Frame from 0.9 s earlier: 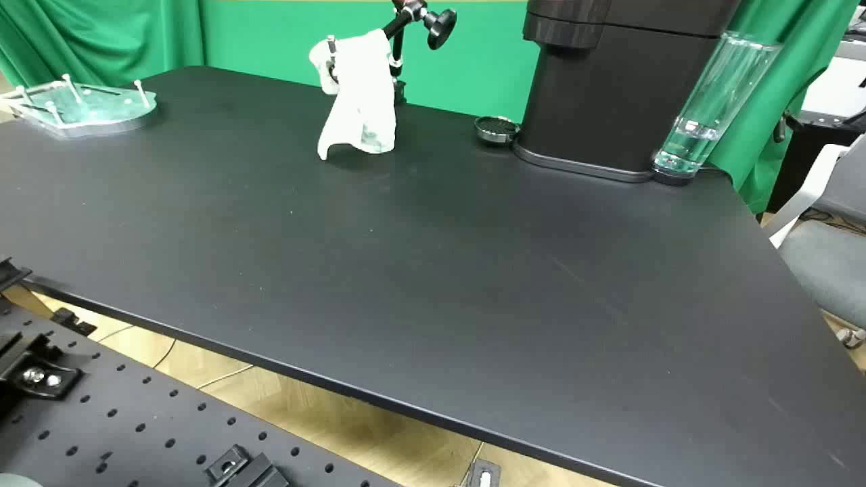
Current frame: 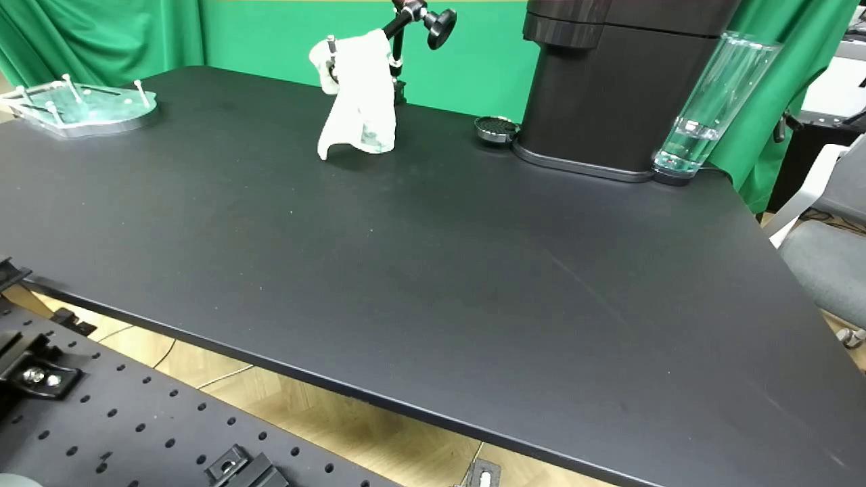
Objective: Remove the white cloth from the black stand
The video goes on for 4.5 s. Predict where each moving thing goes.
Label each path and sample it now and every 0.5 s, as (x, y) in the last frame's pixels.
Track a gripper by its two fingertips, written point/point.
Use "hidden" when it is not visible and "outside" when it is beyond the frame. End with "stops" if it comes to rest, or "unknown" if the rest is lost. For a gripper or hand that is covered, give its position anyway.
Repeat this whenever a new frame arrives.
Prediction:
white cloth: (359, 93) (359, 93) (359, 93) (359, 93) (359, 93) (359, 95) (360, 98) (368, 80) (377, 111) (377, 150)
black robot gripper: outside outside (358, 23)/(420, 16) (353, 62)/(409, 48) (344, 76)/(382, 65) (344, 80)/(367, 74) (353, 73)/(364, 74) (369, 48)/(375, 51) (372, 50)/(392, 56) (356, 49)/(406, 53)

